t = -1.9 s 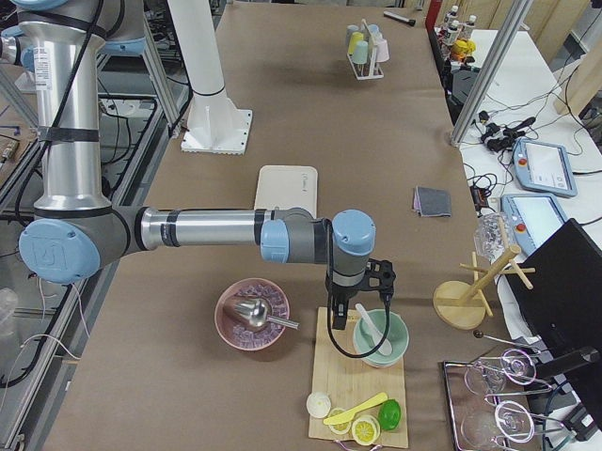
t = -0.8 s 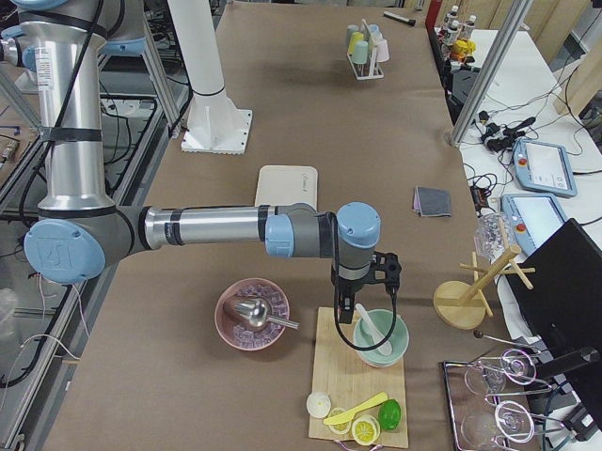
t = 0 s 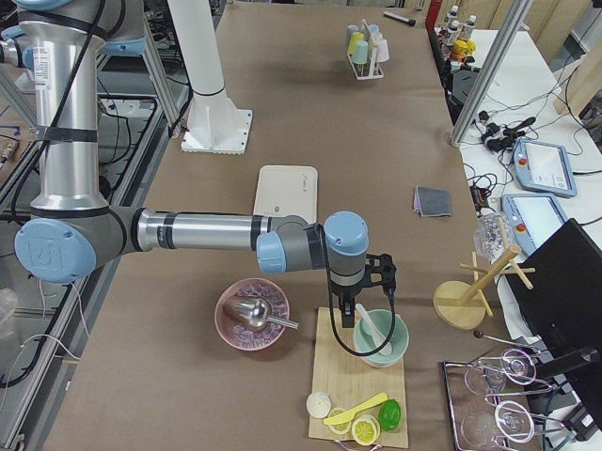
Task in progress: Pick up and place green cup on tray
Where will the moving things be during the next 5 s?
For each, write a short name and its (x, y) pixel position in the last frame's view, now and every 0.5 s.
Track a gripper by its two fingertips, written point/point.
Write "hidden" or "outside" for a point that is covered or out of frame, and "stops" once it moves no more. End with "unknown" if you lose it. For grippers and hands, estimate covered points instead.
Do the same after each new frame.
cream rectangular tray: (285, 198) (285, 198) (285, 198) (285, 198) (285, 198) (285, 197) (285, 196) (285, 195) (285, 193) (285, 192) (300, 179)
robot's left gripper: outside outside outside outside (349, 11)/(340, 20) (358, 23)/(340, 33) (357, 41)/(339, 48) (362, 47)/(349, 47) (360, 51)/(350, 45) (358, 57)/(348, 49) (358, 59)/(349, 49)
robot's right gripper: (345, 290)/(348, 323) (345, 271)/(345, 304) (335, 226)/(331, 253) (314, 218)/(309, 242) (304, 217)/(302, 238) (300, 225)/(299, 232) (297, 228)/(297, 234) (298, 227)/(298, 233) (298, 229)/(298, 231) (298, 226)/(298, 227) (312, 207)/(312, 208)

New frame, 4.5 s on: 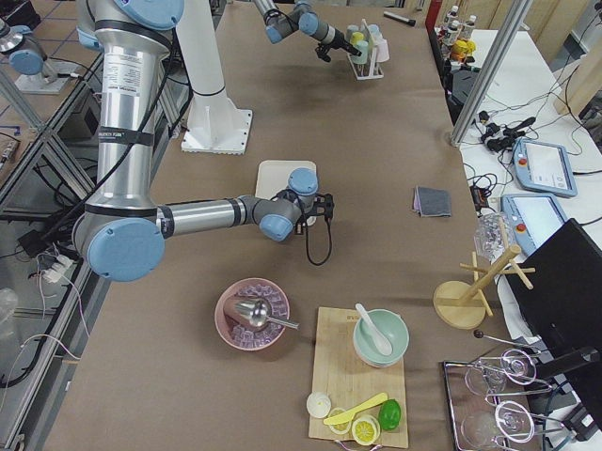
cream rectangular tray: (285, 192) (300, 178) (315, 165) (327, 153) (330, 145) (333, 136) stops
robot's left gripper: (358, 57)/(348, 49) (358, 59)/(349, 49) (359, 59)/(351, 49) (360, 59)/(352, 49) (362, 61)/(354, 50) (363, 61)/(355, 51) (364, 60)/(357, 51) (365, 57)/(359, 49) (367, 54)/(361, 47) (366, 51)/(361, 43) (361, 53)/(356, 46)
robot's right gripper: (299, 226)/(299, 227) (313, 206)/(313, 207) (331, 188)/(331, 188) (345, 177)/(345, 178) (353, 165)/(353, 166) (350, 157)/(350, 158) (344, 159)/(344, 160) (345, 162)/(345, 163) (347, 163)/(348, 167) (366, 163)/(367, 182) (395, 199)/(400, 222)

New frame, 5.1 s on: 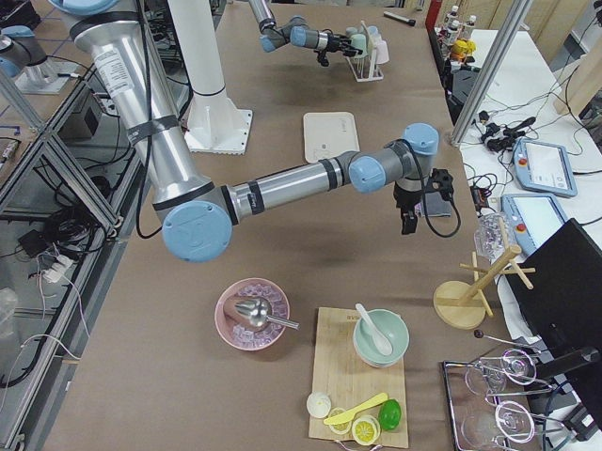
green cup: (357, 45) (354, 38) (351, 31) (349, 26) (350, 29) (347, 48) (343, 75) (340, 90) (337, 104) (335, 116) (333, 121)
robot's left gripper: (360, 54)/(356, 46) (353, 49)/(349, 42) (350, 42)/(346, 35) (350, 33)/(347, 28) (352, 35)/(349, 36) (352, 50)/(345, 60) (349, 79)/(338, 90) (349, 102)/(336, 111) (345, 113)/(330, 119) (339, 122)/(324, 126) (336, 127)/(322, 130)
robot's right gripper: (398, 207)/(403, 231) (374, 287)/(378, 320) (360, 307)/(357, 342) (367, 302)/(363, 336) (367, 302)/(364, 336) (366, 304)/(363, 338) (364, 307)/(360, 342) stops

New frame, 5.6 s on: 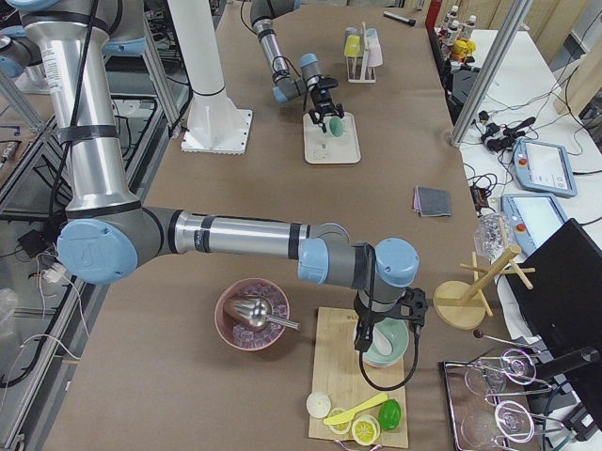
robot's left gripper: (338, 132)/(324, 135) (339, 132)/(325, 135) (339, 131)/(325, 134) (340, 131)/(326, 134) (342, 130)/(328, 134) (343, 127)/(325, 133) (343, 124)/(324, 128) (361, 100)/(342, 107) (385, 64)/(369, 77) (400, 7)/(393, 25) outside

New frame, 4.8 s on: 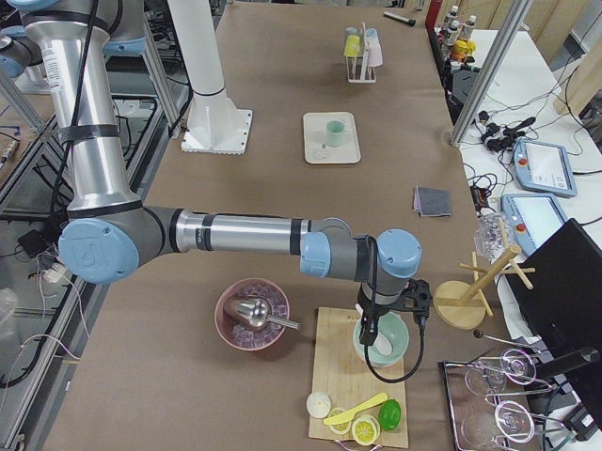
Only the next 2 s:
robot's left gripper: outside/(392, 5) outside outside/(351, 3) outside/(344, 6) outside/(344, 6)

